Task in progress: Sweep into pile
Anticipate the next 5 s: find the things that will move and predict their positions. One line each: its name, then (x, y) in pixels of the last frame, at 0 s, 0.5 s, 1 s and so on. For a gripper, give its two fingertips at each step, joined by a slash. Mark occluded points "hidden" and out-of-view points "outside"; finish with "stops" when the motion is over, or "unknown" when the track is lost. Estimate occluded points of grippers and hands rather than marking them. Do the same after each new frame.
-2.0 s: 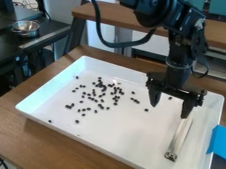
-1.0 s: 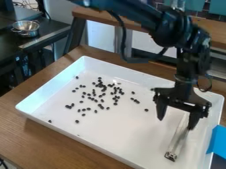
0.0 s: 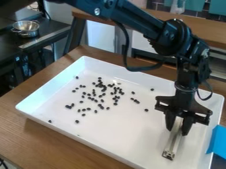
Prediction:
silver aluminum bar: (177, 132) (169, 127) (137, 111) (105, 102) (84, 95) (78, 92) (112, 84) (148, 93) (167, 102) (167, 104) (153, 100)
black beans: (100, 97) (100, 97) (99, 96) (94, 95) (85, 91) (77, 89) (76, 88) stops
black robot gripper: (169, 131)/(184, 135) (162, 125)/(176, 131) (131, 109)/(143, 115) (101, 99)/(111, 104) (81, 92)/(90, 97) (72, 88)/(83, 92) (106, 82)/(118, 85) (142, 91)/(155, 95) (160, 103)/(173, 107) (160, 105)/(173, 109) (146, 100)/(159, 104)

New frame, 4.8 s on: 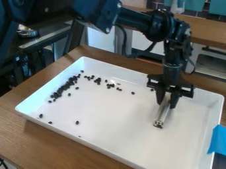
silver aluminum bar: (166, 104) (133, 95) (107, 87) (104, 83) (100, 79) (100, 93) (102, 119) (83, 113) (63, 106) (71, 100) (97, 94)
black beans: (76, 88) (75, 88) (73, 87) (71, 87) (69, 87) (69, 87) (69, 87) (68, 87) stops
black robot gripper: (159, 104)/(172, 109) (126, 94)/(138, 98) (101, 85)/(112, 89) (98, 80)/(109, 84) (95, 75)/(107, 79) (95, 89)/(107, 94) (97, 115)/(108, 122) (78, 108)/(88, 116) (59, 101)/(68, 109) (67, 95)/(76, 103) (93, 89)/(103, 96)

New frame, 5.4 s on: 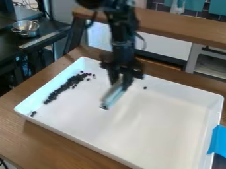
silver aluminum bar: (118, 89) (144, 99) (134, 95) (115, 88) (92, 84) (100, 85) (126, 92) (146, 98) (130, 92) (100, 84) (108, 81)
black robot gripper: (114, 85)/(125, 90) (138, 97)/(150, 102) (128, 94)/(139, 98) (110, 87)/(120, 90) (87, 82)/(97, 86) (96, 82)/(106, 86) (121, 89)/(132, 93) (140, 96)/(151, 101) (124, 90)/(135, 94) (95, 82)/(105, 86) (101, 80)/(113, 83)

